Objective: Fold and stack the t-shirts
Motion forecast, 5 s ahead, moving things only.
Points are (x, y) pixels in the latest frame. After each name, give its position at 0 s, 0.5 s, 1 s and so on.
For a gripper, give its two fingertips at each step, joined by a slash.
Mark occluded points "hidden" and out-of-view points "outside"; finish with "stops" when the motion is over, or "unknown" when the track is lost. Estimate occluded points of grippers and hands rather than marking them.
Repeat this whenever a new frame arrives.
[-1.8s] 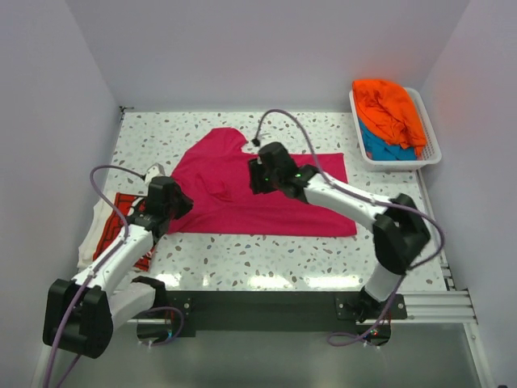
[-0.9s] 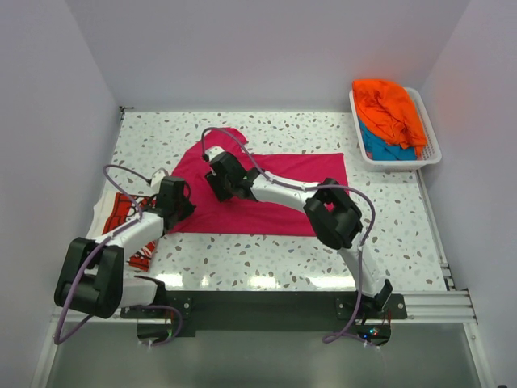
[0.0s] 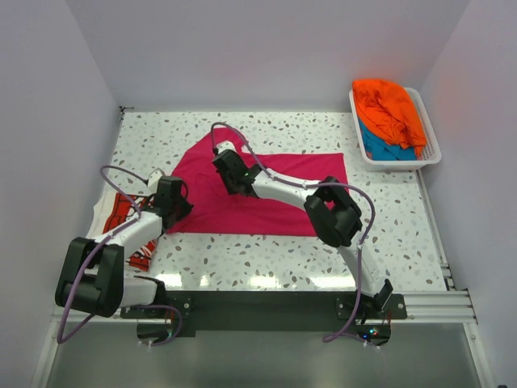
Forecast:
robot's left gripper: (186, 207)/(187, 207) (183, 193)/(191, 186) (194, 122)/(212, 117) (207, 123)/(223, 124) (212, 130)/(222, 130) (213, 127)/(218, 127) (218, 125)/(220, 125) (215, 123)/(221, 122) (211, 120)/(221, 119) (212, 127)/(220, 125) (218, 128)/(221, 127)
robot's right gripper: (234, 184)/(234, 184) (235, 185)/(251, 179) (284, 144)/(301, 144) (305, 148)/(321, 149) (315, 146)/(331, 148) (325, 151)/(339, 154) (330, 151)/(344, 154) (332, 154)/(345, 157) stops

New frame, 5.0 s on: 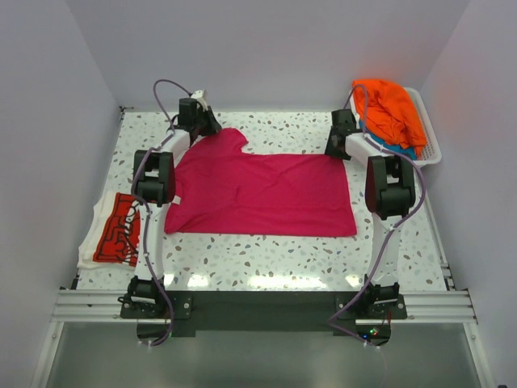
magenta t-shirt: (258, 190) (258, 190) (256, 187) (256, 186) (256, 186) (257, 191) (258, 199) stops
robot's left gripper: (218, 128)/(221, 127) (221, 128)/(221, 128) (215, 115)/(215, 115) (215, 113)/(215, 113) (211, 114)/(211, 114) (200, 130)/(200, 130) (190, 150)/(190, 150) (186, 173)/(186, 173) (177, 182)/(183, 177) (193, 182)/(200, 177) (191, 187)/(198, 182)
robot's right gripper: (332, 155)/(342, 157) (335, 156)/(340, 157) (337, 156)/(337, 156) (339, 157)/(339, 157) (342, 156)/(342, 156) (345, 168)/(345, 168) (346, 178)/(346, 178) (343, 191)/(345, 192) (338, 192)/(348, 197) (338, 193)/(349, 198) (339, 197)/(349, 203)

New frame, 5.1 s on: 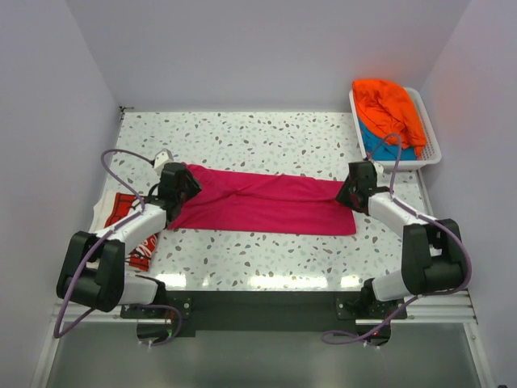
robot's left gripper: (190, 187)/(198, 182) (191, 186)/(197, 182) (191, 185)/(196, 181) (190, 185)/(196, 181) (190, 186)/(196, 182) (189, 187)/(195, 183) (188, 190)/(193, 186) (187, 191)/(192, 187) (185, 194)/(190, 189) (183, 196)/(188, 192) (181, 200)/(186, 196)
robot's right gripper: (339, 198)/(348, 203) (345, 192)/(345, 192) (342, 200)/(353, 205) (342, 189)/(347, 191) (345, 183)/(349, 185) (345, 184)/(349, 186) (347, 184)/(349, 185) (345, 183)/(351, 186) (346, 186)/(349, 187) (348, 183)/(348, 183) (351, 176)/(351, 176)

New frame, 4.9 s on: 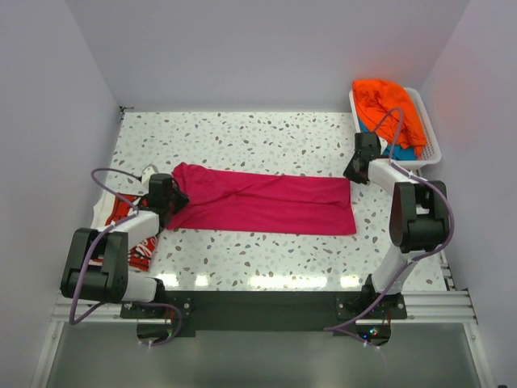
magenta t-shirt: (259, 201) (259, 201) (259, 201) (262, 198) (271, 196) (267, 199) (246, 207) (252, 211) (253, 209) (253, 209) (233, 199)
robot's left gripper: (181, 200)/(186, 196) (182, 199)/(187, 195) (183, 198)/(190, 192) (191, 193)/(196, 189) (202, 185)/(207, 181) (194, 182)/(199, 177) (203, 149)/(209, 145) (218, 130)/(231, 125) (190, 157)/(197, 151) (199, 163)/(206, 158) (208, 134)/(224, 127)
robot's right gripper: (351, 178)/(351, 178) (347, 174)/(356, 179) (324, 184)/(335, 187) (324, 194)/(333, 198) (342, 199)/(350, 204) (333, 209)/(339, 214) (282, 243)/(290, 247) (289, 217)/(310, 221) (267, 222)/(285, 213) (269, 240)/(287, 232) (230, 241)/(254, 237)

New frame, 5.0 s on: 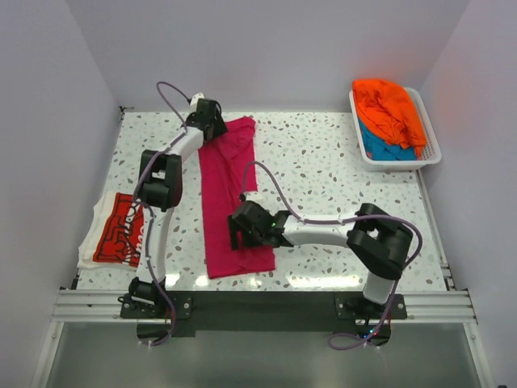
magenta t-shirt: (233, 199) (230, 194) (229, 192) (229, 192) (229, 192) (234, 187) (240, 181) stops
robot's left gripper: (207, 136)/(222, 129) (204, 128)/(223, 120) (202, 187)/(214, 181) (196, 203)/(208, 197) (197, 212)/(209, 207) (203, 215)/(215, 211) (196, 217)/(208, 211) (189, 237)/(201, 231) (189, 241)/(201, 235) (192, 244)/(203, 238) (196, 246)/(205, 241)
robot's right gripper: (232, 243)/(255, 239) (251, 195)/(275, 196) (247, 147)/(261, 150) (244, 138)/(255, 141) (253, 139)/(253, 139) (269, 133)/(270, 133) (272, 140)/(290, 145) (270, 224)/(287, 224) (265, 249)/(282, 250) (257, 251)/(270, 253) (267, 254)/(267, 254)

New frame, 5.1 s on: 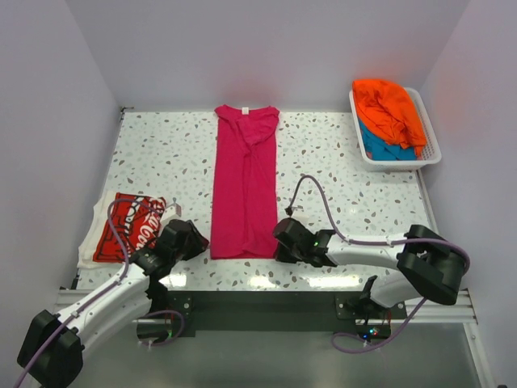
magenta t-shirt: (246, 183) (250, 185) (251, 189) (252, 194) (253, 185) (252, 173) (251, 168) (251, 167) (251, 167) (250, 168) (247, 174)
robot's left gripper: (198, 246)/(207, 242) (214, 255)/(224, 252) (224, 261)/(227, 260) (224, 272)/(224, 272) (228, 230)/(228, 230) (224, 201)/(224, 201) (224, 175)/(224, 175) (211, 169)/(226, 162) (233, 196)/(234, 196) (226, 214)/(226, 214) (221, 221)/(221, 221)
robot's right gripper: (275, 255)/(275, 255) (285, 257)/(285, 257) (283, 258)/(283, 258) (287, 269)/(287, 269) (271, 229)/(271, 229) (275, 193)/(275, 193) (275, 178)/(275, 178) (278, 161)/(294, 164) (260, 184)/(271, 183) (251, 168)/(261, 168) (256, 167)/(269, 167)

